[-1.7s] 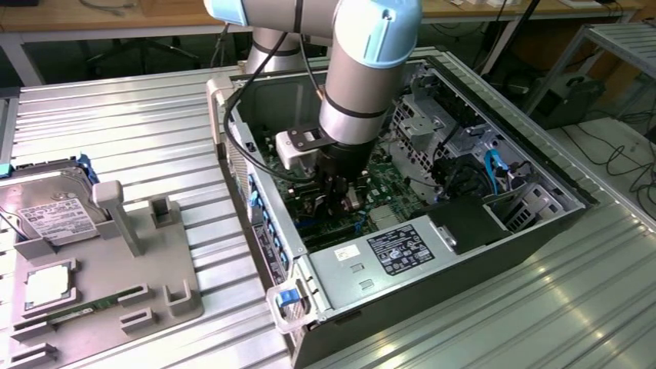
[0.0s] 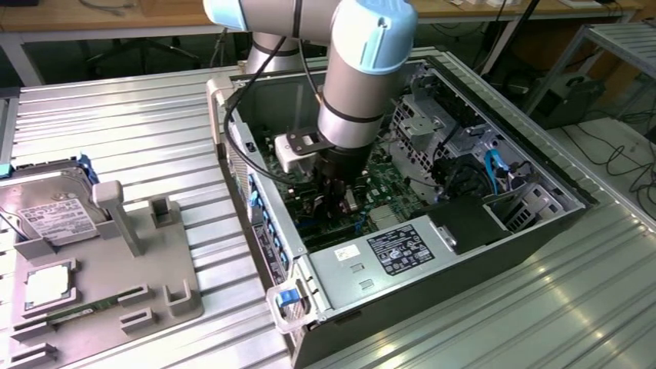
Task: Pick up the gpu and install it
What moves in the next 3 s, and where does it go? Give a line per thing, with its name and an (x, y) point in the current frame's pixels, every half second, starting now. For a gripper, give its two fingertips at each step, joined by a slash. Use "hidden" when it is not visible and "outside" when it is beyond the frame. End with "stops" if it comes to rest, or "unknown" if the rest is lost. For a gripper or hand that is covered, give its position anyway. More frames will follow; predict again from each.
gripper: (322, 206)/(328, 218) (324, 198)/(330, 211) (326, 190)/(333, 203) (329, 181)/(336, 194) (330, 182)/(335, 191) stops

